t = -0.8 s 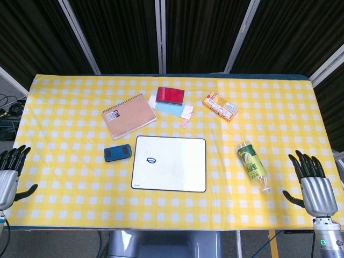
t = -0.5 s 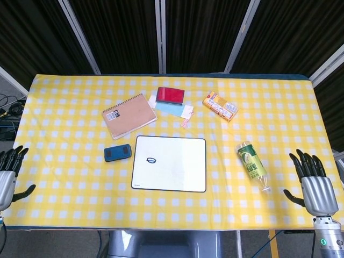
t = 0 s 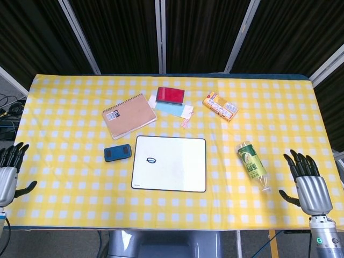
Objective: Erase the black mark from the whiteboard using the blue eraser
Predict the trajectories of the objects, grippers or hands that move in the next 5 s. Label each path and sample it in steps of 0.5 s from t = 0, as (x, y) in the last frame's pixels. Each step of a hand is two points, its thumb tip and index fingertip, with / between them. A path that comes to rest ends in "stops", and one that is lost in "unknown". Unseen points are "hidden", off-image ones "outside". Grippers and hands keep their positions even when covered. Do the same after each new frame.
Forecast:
blue eraser: (118, 153) (118, 153) (118, 153) (118, 153) (118, 153) (118, 153) (118, 153) (119, 154) (129, 150) (147, 154) (163, 161)
left robot hand: (36, 182)/(28, 145) (58, 169)/(58, 141) (87, 167)/(89, 141) (99, 163)/(101, 140) (104, 161)/(106, 139) (109, 162)/(112, 140) (115, 162)/(117, 142) (118, 164)/(121, 144) (129, 159)/(132, 141) (147, 162)/(150, 146) (162, 168)/(167, 153)
right robot hand: (279, 191)/(284, 155) (279, 192)/(286, 156) (280, 193)/(287, 156) (280, 193)/(289, 155) (280, 192)/(290, 154) (281, 192)/(293, 153) (284, 191)/(298, 152) (285, 191)/(300, 152) (286, 192)/(303, 152) (288, 191)/(307, 151) (290, 190)/(309, 151)

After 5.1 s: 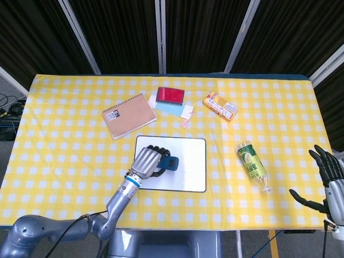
blue eraser: (166, 162) (173, 164) (156, 157) (157, 157) (165, 158) (156, 156) (158, 159) (150, 155) (137, 149) (117, 155) (115, 158)
left robot hand: (164, 169)/(169, 154) (171, 170)/(176, 156) (155, 164)/(160, 150) (156, 164)/(161, 149) (164, 165)/(170, 151) (156, 163)/(161, 148) (158, 166)/(163, 151) (150, 162)/(154, 148) (138, 157)/(141, 142) (116, 162)/(121, 147) (108, 169)/(115, 141)
right robot hand: (290, 190)/(309, 150) (286, 191)/(304, 152) (284, 191)/(300, 152) (283, 190)/(300, 151) (285, 191)/(302, 151) (283, 191)/(300, 152) (285, 190)/(302, 152) (284, 192)/(301, 153) (282, 193)/(298, 154) (278, 194)/(293, 156) (277, 194)/(292, 155)

